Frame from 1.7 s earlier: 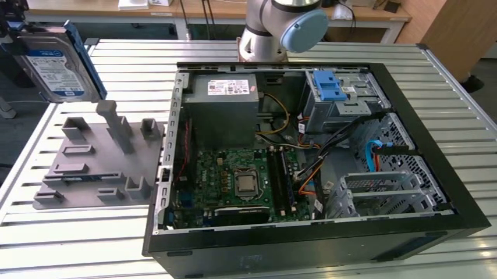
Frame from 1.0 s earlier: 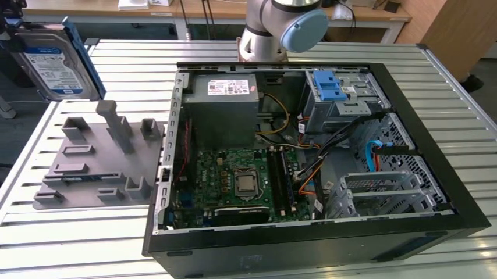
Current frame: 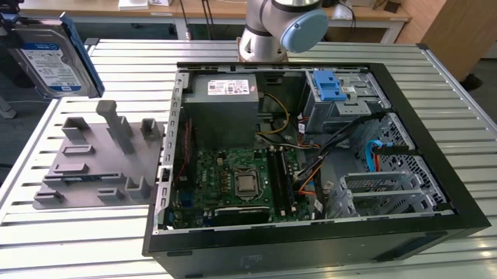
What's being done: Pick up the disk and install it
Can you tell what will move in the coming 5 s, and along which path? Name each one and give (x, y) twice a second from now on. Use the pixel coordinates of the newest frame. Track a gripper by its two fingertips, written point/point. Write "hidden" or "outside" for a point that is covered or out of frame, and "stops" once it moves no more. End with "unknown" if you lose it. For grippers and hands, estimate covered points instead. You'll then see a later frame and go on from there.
hard disk in blue caddy: (54, 58) (53, 56) (51, 54) (50, 52) (48, 50) (47, 48) (46, 46) (44, 44) (43, 42) (42, 40) (41, 38)
gripper: (26, 40)/(18, 49) (25, 37)/(16, 47) (23, 35)/(15, 45) (22, 33)/(13, 42) (21, 31)/(12, 40) (19, 29)/(10, 38) (17, 26)/(8, 35) (16, 24)/(7, 33) (14, 21)/(5, 30) (12, 19)/(3, 28) (11, 17)/(1, 25)

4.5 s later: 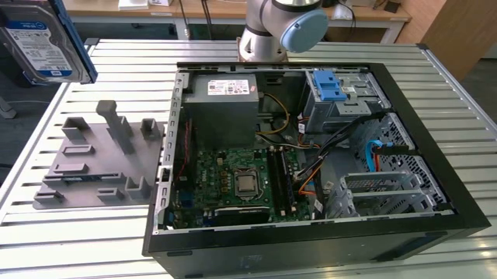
hard disk in blue caddy: (42, 40) (41, 38) (40, 35) (39, 33) (37, 31) (36, 28) (34, 25) (32, 23) (30, 20) (28, 17) (27, 15)
gripper: (12, 19)/(3, 28) (11, 17)/(1, 25) (9, 14)/outside (7, 12)/outside (6, 9)/outside (4, 6)/outside (1, 3)/outside outside outside outside outside

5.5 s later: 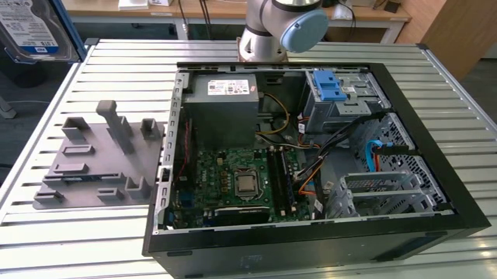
hard disk in blue caddy: (26, 14) (26, 14) (25, 16) (24, 19) (28, 19) (32, 19) (35, 19) (38, 19) (41, 19) (43, 19) (45, 19)
gripper: outside outside outside outside outside outside outside outside outside outside outside/(1, 1)

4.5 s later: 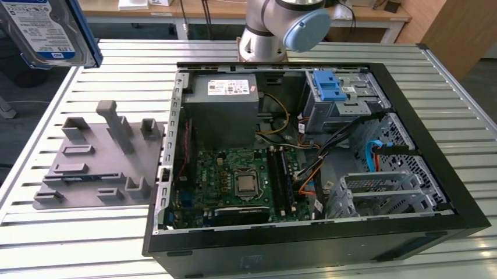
hard disk in blue caddy: (43, 19) (45, 19) (47, 19) (48, 19) (50, 19) (51, 19) (52, 19) (53, 19) (54, 19) stops
gripper: outside outside/(1, 1) outside/(3, 1) outside/(4, 1) outside/(6, 1) outside/(7, 1) outside/(8, 1) outside/(9, 1) outside/(10, 1) stops

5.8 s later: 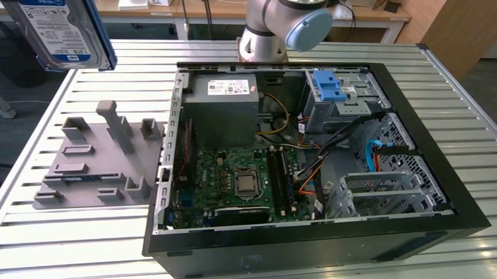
hard disk in blue caddy: (60, 22) (63, 23) (67, 24) (72, 24) (77, 24) (81, 26) (85, 28) (89, 30) (92, 32) (98, 33) (101, 34)
gripper: outside/(17, 3) outside/(18, 5) outside/(24, 6) outside/(30, 7) outside/(36, 7) outside/(35, 9) (44, 3)/(35, 12) (49, 4)/(40, 14) (61, 5)/(52, 15) (69, 6)/(61, 16) (70, 8)/(61, 18)

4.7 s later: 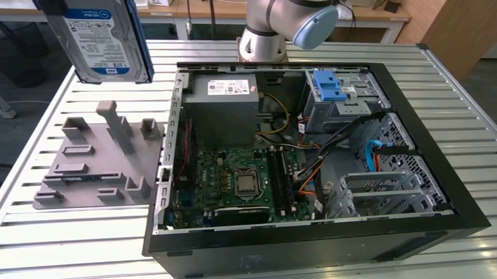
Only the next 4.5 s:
hard disk in blue caddy: (100, 33) (101, 35) (104, 36) (107, 36) (108, 38) (109, 40) (112, 42) (122, 42) (132, 42) (143, 43)
gripper: (70, 7)/(61, 16) (70, 8)/(62, 18) (72, 9)/(64, 19) (77, 10)/(69, 20) (78, 11)/(70, 21) (77, 14)/(69, 24) (79, 15)/(71, 26) (90, 16)/(82, 26) (101, 16)/(94, 27) (114, 16)/(108, 27)

